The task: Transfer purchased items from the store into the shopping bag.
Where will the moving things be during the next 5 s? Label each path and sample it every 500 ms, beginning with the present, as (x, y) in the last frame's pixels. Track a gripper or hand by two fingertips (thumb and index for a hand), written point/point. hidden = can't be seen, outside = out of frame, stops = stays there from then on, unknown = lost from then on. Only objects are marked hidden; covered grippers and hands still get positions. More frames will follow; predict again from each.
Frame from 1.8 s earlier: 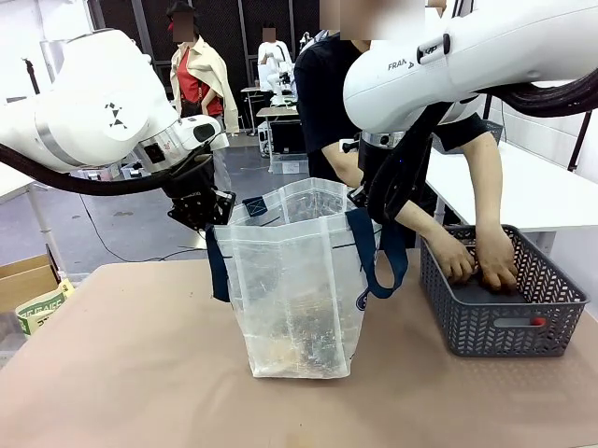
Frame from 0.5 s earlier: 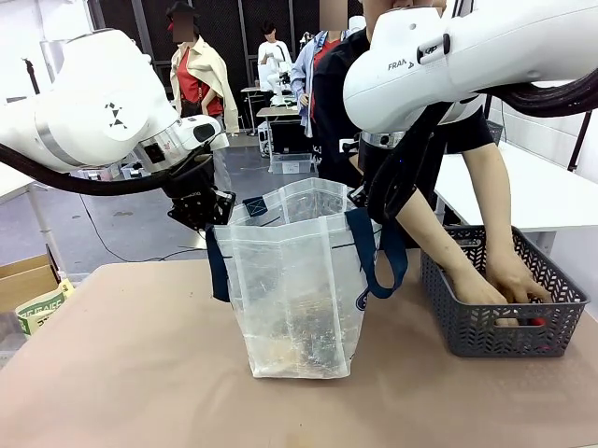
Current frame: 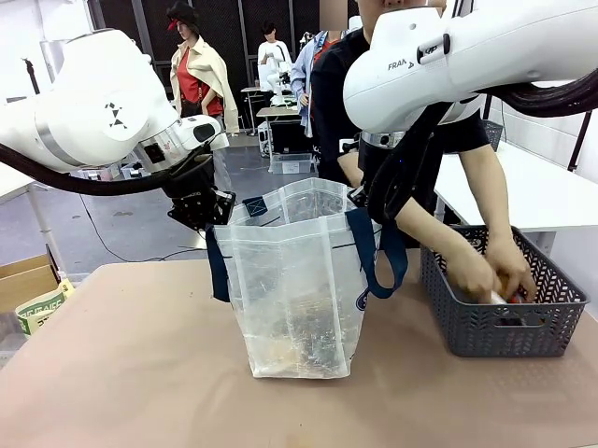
white marker with blue tip: (494, 298) hidden (280, 140) (279, 201) (297, 303) (306, 313) (316, 323) stops
small red and yellow item: (511, 292) (471, 211) (314, 148) (307, 206) (299, 310) (299, 313) (299, 317) stops
hand on the left: (498, 287)/(490, 301) (360, 182)/(363, 193) (287, 139)/(282, 152) (290, 194)/(274, 214) (304, 217)/(285, 233) outside outside outside outside outside outside
hand on the right: (499, 286)/(509, 298) (464, 204)/(474, 215) (308, 143)/(311, 161) (299, 207)/(315, 217) (294, 157)/(304, 175) (349, 194)/(357, 209) (404, 231)/(410, 243) (416, 239)/(422, 251) (417, 240)/(423, 251) (448, 213)/(453, 231) (459, 223)/(456, 240)

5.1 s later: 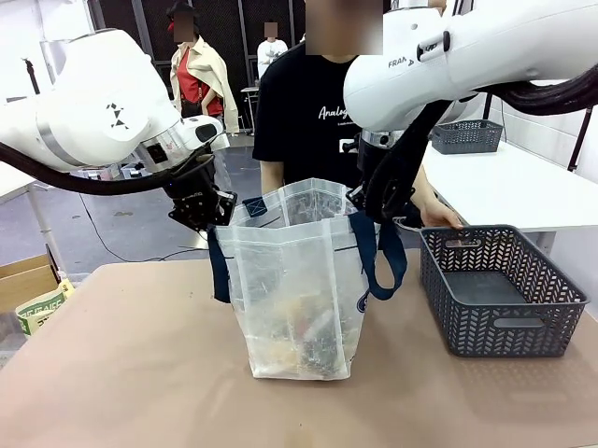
translucent shopping bag with navy handles: (300, 280) (305, 284) (306, 286) (306, 288) (305, 289) (305, 292) stops
gray perforated plastic basket: (498, 291) (498, 291) (501, 233) (515, 193) (531, 185) (541, 179) stops
hand on the left: outside outside outside outside outside (385, 259)/(378, 271) (378, 260)/(370, 271) (374, 260)/(366, 271) (383, 260)/(376, 272) (397, 260)/(390, 272) (396, 260)/(390, 272)
hand on the right: (460, 227)/(455, 243) (460, 229)/(458, 244) (454, 187)/(451, 204) (465, 162)/(460, 181) (488, 162)/(484, 179) (490, 160)/(488, 175) (474, 156)/(472, 170) outside outside outside (443, 136)/(439, 143)
robot's left gripper: (227, 243)/(226, 243) (246, 248)/(246, 248) (263, 247)/(262, 247) (263, 246)/(262, 246) (273, 233)/(272, 233) (279, 233)/(278, 234) (288, 234)/(288, 235) (290, 233)/(289, 233) (293, 231)/(291, 231) (307, 222)/(288, 226) (319, 211)/(286, 222)
robot's right gripper: (374, 236)/(373, 236) (361, 238)/(360, 238) (343, 232)/(342, 232) (342, 233)/(342, 233) (329, 236)/(328, 236) (317, 236)/(316, 236) (314, 234)/(313, 234) (310, 234)/(309, 234) stops

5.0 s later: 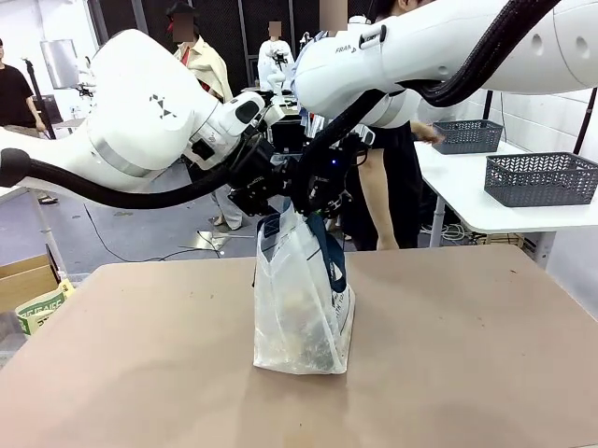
gray perforated plastic basket: (466, 136) (463, 140) (461, 143) (487, 154) (505, 158) stops
hand on the left: (396, 260)/(390, 272) (396, 260)/(389, 272) (395, 260)/(389, 272) (397, 260)/(390, 271) (390, 258)/(382, 269) (389, 258)/(381, 269) (388, 258)/(380, 269) (384, 256)/(377, 267) (367, 244)/(363, 255) (351, 231)/(349, 243) (340, 224)/(340, 236)
hand on the right: (443, 136)/(439, 143) (448, 136)/(445, 144) (453, 135)/(451, 146) (472, 146)/(468, 156) (489, 150)/(484, 161) outside outside outside outside outside (339, 204)/(336, 219)
robot's left gripper: (319, 211)/(286, 222) (321, 214)/(286, 226) (324, 239)/(286, 244) (319, 242)/(286, 243) (309, 244)/(295, 244) (303, 244)/(301, 244) stops
robot's right gripper: (308, 235)/(308, 235) (307, 236)/(306, 236) (306, 237)/(305, 237) (306, 236)/(305, 236) (306, 236)/(306, 236) (305, 235)/(305, 235) (305, 233)/(301, 232) (320, 218)/(295, 210) (361, 210)/(325, 195) (398, 206)/(375, 208) (407, 192)/(389, 201)

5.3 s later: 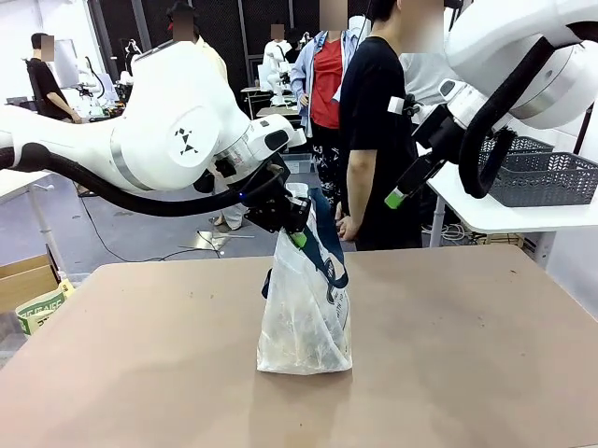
translucent shopping bag with navy handles: (306, 289) (278, 267) (250, 245) (199, 229) (140, 244) (112, 271) (101, 287) (99, 292) stops
robot's left gripper: (303, 244)/(302, 244) (298, 244)/(297, 244) (252, 203)/(250, 203) (189, 170)/(188, 170) (128, 187)/(126, 186) (96, 222)/(94, 222) (81, 245)/(79, 244) (82, 249)/(81, 248) (82, 249)/(81, 248) (84, 249)/(79, 248) (91, 237)/(66, 231)

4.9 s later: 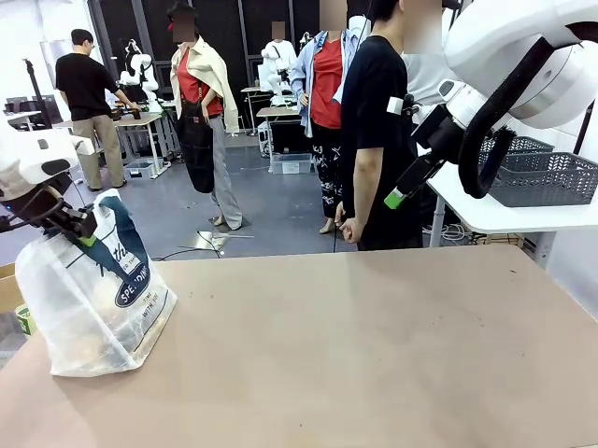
hand on the left: (341, 227)/(345, 239) (340, 227)/(345, 239) (343, 230)/(347, 242) (341, 232)/(346, 244) (339, 234)/(345, 246) (339, 236)/(344, 247) (339, 238)/(344, 249) (338, 239)/(343, 250) (337, 240)/(341, 251) (333, 240)/(337, 252) (330, 240)/(335, 252)
robot's left gripper: (90, 241)/(69, 236) (89, 219)/(47, 208) (94, 192)/(53, 178) (135, 184)/(119, 168) (162, 205)/(163, 184) (164, 214)/(166, 192) stops

